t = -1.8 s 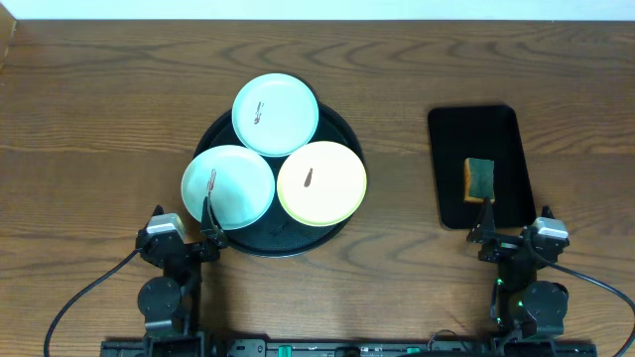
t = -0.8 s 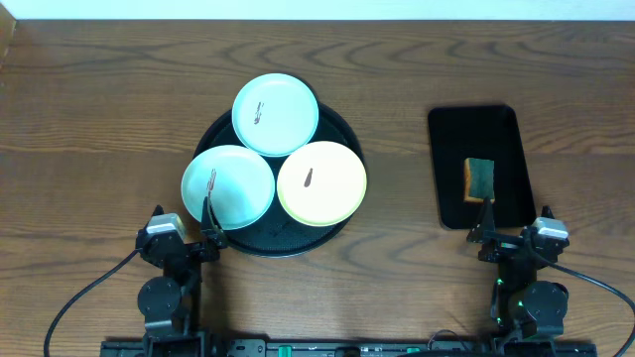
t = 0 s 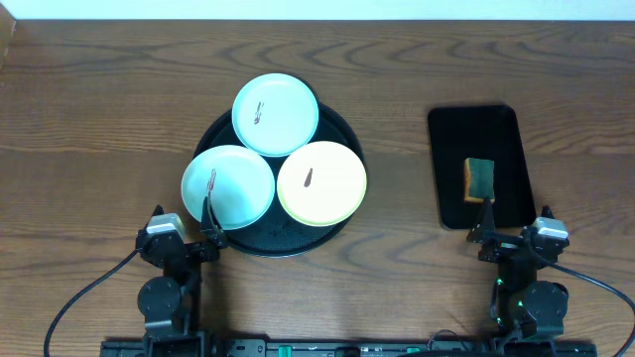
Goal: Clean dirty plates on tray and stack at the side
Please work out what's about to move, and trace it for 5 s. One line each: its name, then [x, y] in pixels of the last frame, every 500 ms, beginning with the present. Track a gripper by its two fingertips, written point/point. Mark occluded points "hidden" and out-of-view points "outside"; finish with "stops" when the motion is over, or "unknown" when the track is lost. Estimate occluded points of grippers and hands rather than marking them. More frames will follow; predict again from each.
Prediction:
robot's left gripper: [163, 208]/[206, 200] [163, 208]/[206, 200] [163, 208]/[206, 200] [163, 208]/[206, 200] [162, 208]/[206, 199] [177, 207]/[220, 204] [161, 189]/[211, 183] [184, 168]/[221, 158] [201, 182]/[219, 176] [201, 185]/[224, 178] [264, 173]/[288, 171]
robot's right gripper: [487, 198]/[542, 207] [487, 198]/[542, 207] [487, 198]/[542, 207] [487, 198]/[542, 207] [482, 199]/[536, 206] [463, 202]/[516, 200] [475, 168]/[533, 167] [467, 143]/[509, 145] [465, 163]/[493, 164] [446, 175]/[479, 176] [473, 165]/[508, 169]

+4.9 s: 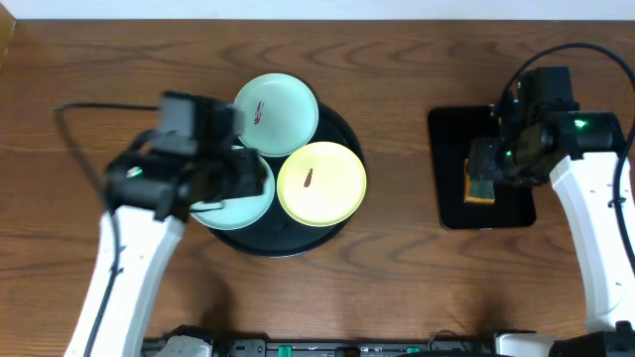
robot's left gripper: [245, 176]/[269, 172] [333, 173]/[355, 175] [352, 175]/[369, 177] [354, 180]/[371, 183] [360, 190]/[374, 194] [362, 193]/[364, 194] [361, 187]/[363, 187] [327, 184]/[336, 189] [267, 161]/[273, 162] [258, 158]/[259, 158] [258, 159]/[260, 159]
robot's right gripper: [469, 167]/[503, 171] [502, 151]/[540, 162] [502, 148]/[553, 167] [499, 146]/[548, 168] stops

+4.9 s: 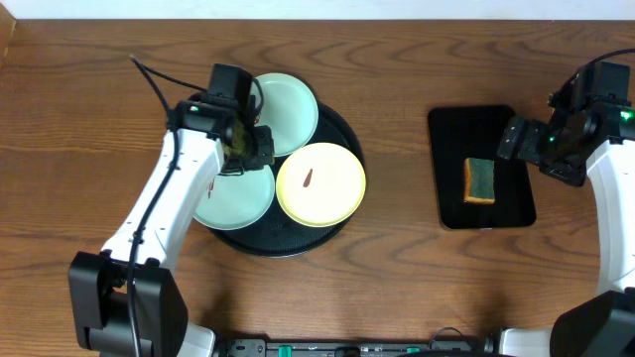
yellow plate: [320, 184] [320, 184] [320, 184] [320, 184] [320, 184] [320, 184] [320, 184] [322, 183] [329, 180] [335, 177] [339, 177]
robot's left gripper: [258, 159]/[260, 159] [252, 156]/[263, 155] [244, 160]/[266, 157] [243, 161]/[266, 158] [243, 160]/[266, 158] [217, 160]/[251, 151] [180, 176]/[217, 159] [180, 176]/[217, 160] [180, 177]/[217, 160] [183, 180]/[220, 163] [215, 170]/[216, 169]
robot's right gripper: [499, 146]/[548, 167] [499, 146]/[548, 167] [506, 144]/[535, 157] [520, 153]/[524, 154] [503, 150]/[503, 150] [433, 146]/[459, 146] [358, 169]/[373, 166] [362, 182]/[362, 182] [373, 167]/[373, 167] [384, 159]/[384, 159] [379, 167]/[379, 167]

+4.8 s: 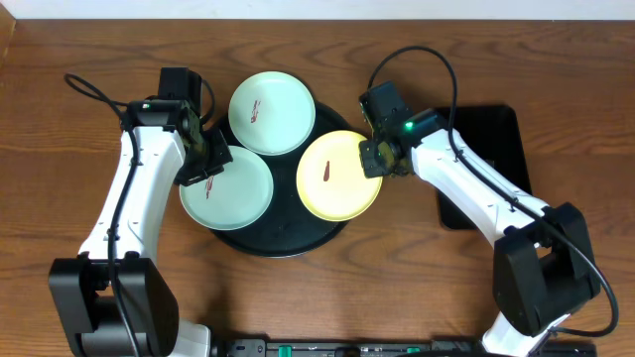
yellow plate: [339, 176] [338, 179] [337, 179] [337, 178] [337, 178] [333, 180] [326, 181] stops
robot's left gripper: [211, 171]/[213, 169] [219, 169]/[221, 168] [232, 166]/[235, 164] [229, 166]/[239, 163] [226, 168]/[243, 162] [225, 168]/[244, 161] [225, 168]/[244, 161] [225, 168]/[244, 161] [229, 167]/[248, 161] [340, 154]/[359, 153] [391, 176]/[410, 179]
robot's right gripper: [379, 162]/[379, 162] [378, 167]/[378, 167] [368, 168]/[386, 165] [369, 158]/[396, 154] [379, 171]/[396, 169] [367, 178]/[382, 176] [355, 185]/[370, 182] [362, 150]/[391, 147] [437, 113]/[475, 114] [548, 113]/[600, 137] [576, 120]/[626, 148]

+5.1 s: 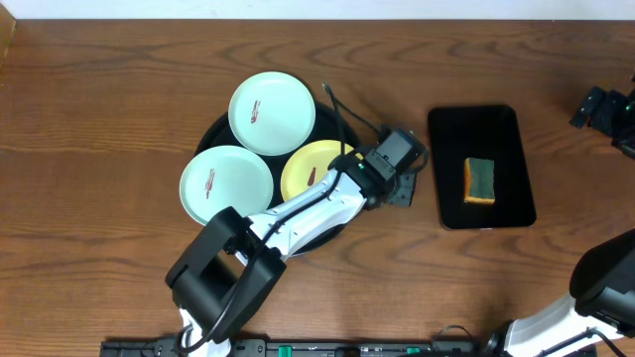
yellow plate: [325, 181] [325, 181] [325, 181] [325, 181] [325, 181] [325, 181] [325, 181] [325, 181] [327, 181] [338, 175] [365, 160]
robot's left gripper: [388, 183]/[407, 186] [335, 150]/[356, 151] [244, 153]/[264, 150] [210, 153]/[236, 146] [231, 177]/[259, 168] [231, 178]/[259, 169] [231, 182]/[259, 172] [231, 182]/[260, 172] [231, 182]/[260, 173] [232, 182]/[260, 173] [252, 175]/[282, 169]
robot's right gripper: [577, 120]/[627, 148] [577, 120]/[627, 148] [588, 97]/outside [542, 102]/[567, 127] [409, 136]/[441, 138] [358, 158]/[394, 150] [354, 183]/[379, 180] [356, 182]/[371, 182] [366, 180]/[366, 180] [378, 170]/[378, 170] [419, 145]/[419, 145]

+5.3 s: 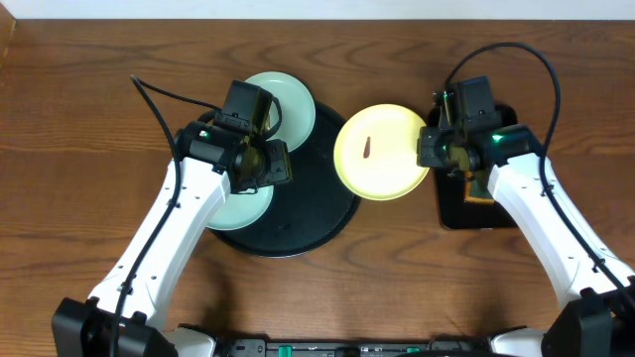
yellow plate: [382, 152] [357, 170] [326, 192] [334, 188] [341, 192] [346, 201] [351, 219] [358, 236] [366, 241] stops
robot's left gripper: [257, 175]/[286, 169] [257, 175]/[286, 169] [253, 175]/[282, 169] [269, 177]/[297, 174] [275, 174]/[304, 174] [277, 155]/[308, 161] [275, 161]/[307, 167] [273, 166]/[305, 172] [288, 188]/[319, 195] [314, 198]/[343, 212] [325, 200]/[347, 210]
robot's right gripper: [427, 147]/[427, 147] [392, 165]/[392, 165] [365, 178]/[365, 178] [378, 175]/[378, 175] [370, 180]/[370, 180] [365, 170]/[365, 170] [346, 179]/[346, 179] [340, 194]/[335, 164] [366, 146]/[397, 109] [447, 154]/[491, 151] [448, 153]/[493, 152]

